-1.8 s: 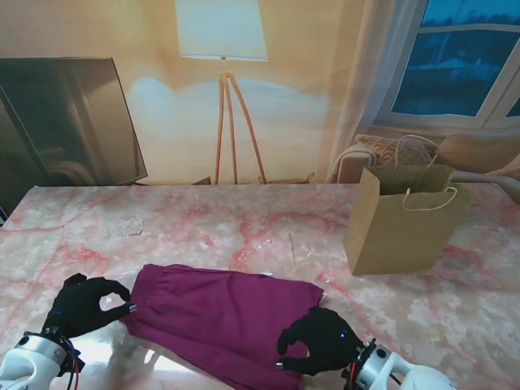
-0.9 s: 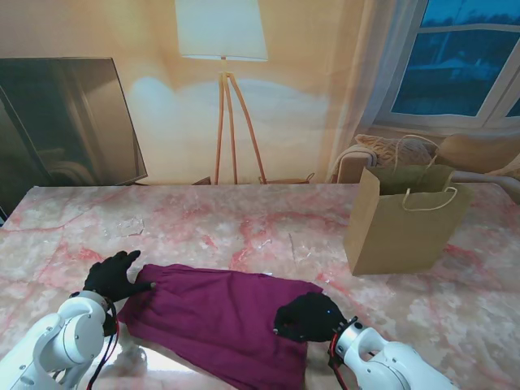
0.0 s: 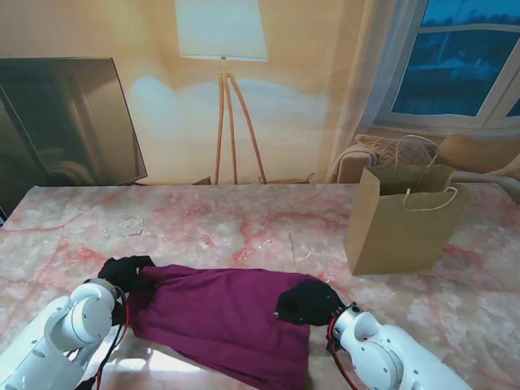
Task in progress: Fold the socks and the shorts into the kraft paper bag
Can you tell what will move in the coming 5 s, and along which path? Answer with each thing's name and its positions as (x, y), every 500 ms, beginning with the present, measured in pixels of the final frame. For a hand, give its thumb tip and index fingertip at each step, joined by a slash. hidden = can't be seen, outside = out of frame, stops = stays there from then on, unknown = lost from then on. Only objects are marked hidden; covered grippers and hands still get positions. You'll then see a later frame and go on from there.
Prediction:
purple shorts: (227, 319) (224, 318) (205, 309) (203, 302) (210, 299) (221, 301) (226, 303) (230, 304) (232, 304) (232, 304) (231, 310)
left robot hand: (156, 285)/(154, 266) (153, 283)/(150, 266) (136, 270)/(132, 252) (150, 262)/(141, 243) (179, 256)/(168, 237) (215, 260)/(202, 243) (231, 262)/(216, 249) (235, 255)/(222, 249) (229, 269)/(222, 261) (214, 303)/(215, 286) (206, 323)/(209, 307)
right robot hand: (275, 314)/(278, 307) (274, 314)/(276, 306) (261, 314)/(258, 305) (250, 313)/(248, 303) (244, 311)/(242, 302) (244, 311)/(243, 301) (251, 301)/(251, 291) (264, 280)/(265, 271) (264, 277)/(263, 268) (253, 289)/(245, 282) (254, 300)/(247, 291)

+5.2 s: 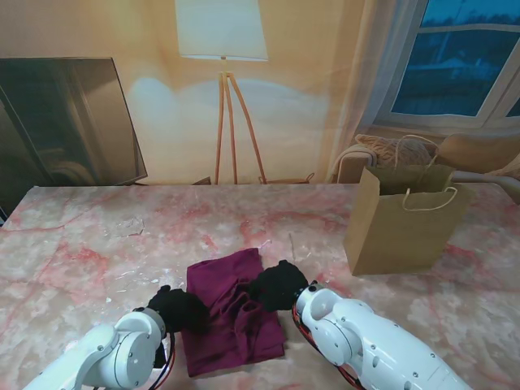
purple shorts: (231, 312) (228, 315) (228, 315) (228, 315) (228, 316) (228, 318) (226, 316) (221, 308) (216, 299) (213, 297) (214, 306)
left robot hand: (205, 327)/(208, 313) (190, 326)/(192, 316) (191, 309)/(189, 297) (197, 298)/(192, 278) (201, 291)/(197, 268) (201, 291)/(202, 271) (198, 290)/(203, 271) (193, 282)/(200, 265) (188, 274)/(197, 258) (188, 279)/(196, 264) (196, 304)/(198, 288)
right robot hand: (256, 302)/(249, 293) (271, 303)/(265, 297) (264, 291)/(262, 275) (246, 287)/(242, 257) (234, 288)/(228, 246) (232, 292)/(223, 253) (236, 290)/(227, 258) (240, 282)/(232, 259) (244, 275)/(236, 259) (247, 280)/(241, 267) (248, 304)/(246, 286)

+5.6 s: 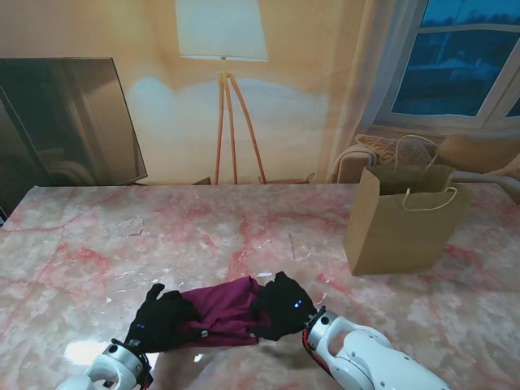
purple shorts: (215, 315) (215, 320) (215, 320) (215, 320) (215, 321) (215, 322) (215, 325) (216, 326) (229, 302) (267, 254) (306, 204)
left robot hand: (206, 333)/(199, 318) (206, 339)/(201, 324) (207, 333)/(199, 321) (193, 322)/(185, 314) (181, 315)/(176, 305) (179, 311)/(174, 298) (180, 311)/(175, 301) (179, 312)/(175, 304) (180, 304)/(175, 296) (184, 297)/(180, 289) (189, 289)/(185, 282)
right robot hand: (250, 332)/(253, 309) (249, 339)/(259, 319) (241, 339)/(255, 326) (228, 312)/(233, 302) (217, 303)/(209, 283) (213, 322)/(202, 288) (213, 327)/(202, 293) (215, 323)/(204, 292) (233, 301)/(227, 269) (271, 253)/(270, 221) (311, 203)/(314, 170)

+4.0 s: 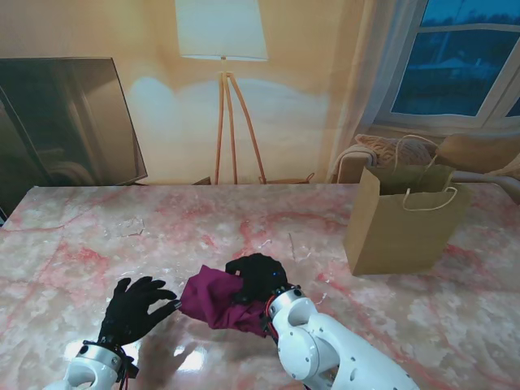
purple shorts: (229, 302) (268, 252) (308, 202) (347, 153) (373, 135) (387, 132) (392, 141) (391, 158) (390, 175) stops
left robot hand: (180, 304)/(175, 296) (184, 296)/(180, 289) (189, 289)/(185, 281) (193, 282)/(190, 275) (193, 283)/(190, 276) (194, 284)/(191, 278) stops
right robot hand: (233, 301)/(227, 269) (273, 251)/(271, 219) (313, 201)/(315, 168) (352, 152)/(359, 119) (382, 136)/(391, 103) (397, 132)/(410, 101) (403, 141)/(414, 111) (400, 158)/(404, 130) (398, 174)/(395, 147) (401, 178)/(396, 150) (404, 183)/(398, 153)

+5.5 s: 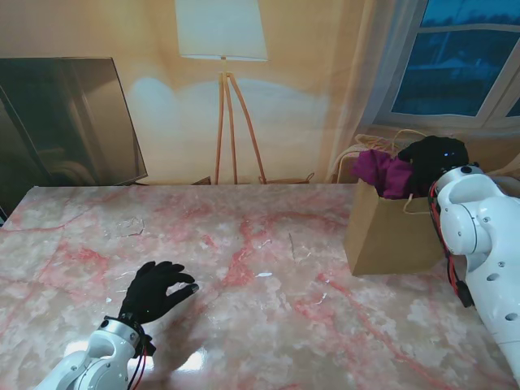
purple shorts: (391, 179) (392, 181) (394, 183) (397, 184) (398, 189) stops
left robot hand: (197, 287)/(193, 280) (197, 287)/(193, 280) (198, 287)/(195, 280) (200, 287)/(197, 280) (199, 284)/(196, 275) (198, 279)/(196, 265) (200, 270)/(196, 251) (204, 269)/(199, 246) (210, 273)/(204, 247) stops
right robot hand: (407, 187)/(399, 155) (402, 189)/(402, 165) (405, 186)/(409, 167) (413, 179)/(418, 164) (399, 178)/(404, 161) (368, 185)/(372, 164) (324, 227)/(322, 199) (305, 263)/(303, 230) (293, 283)/(291, 249) stops

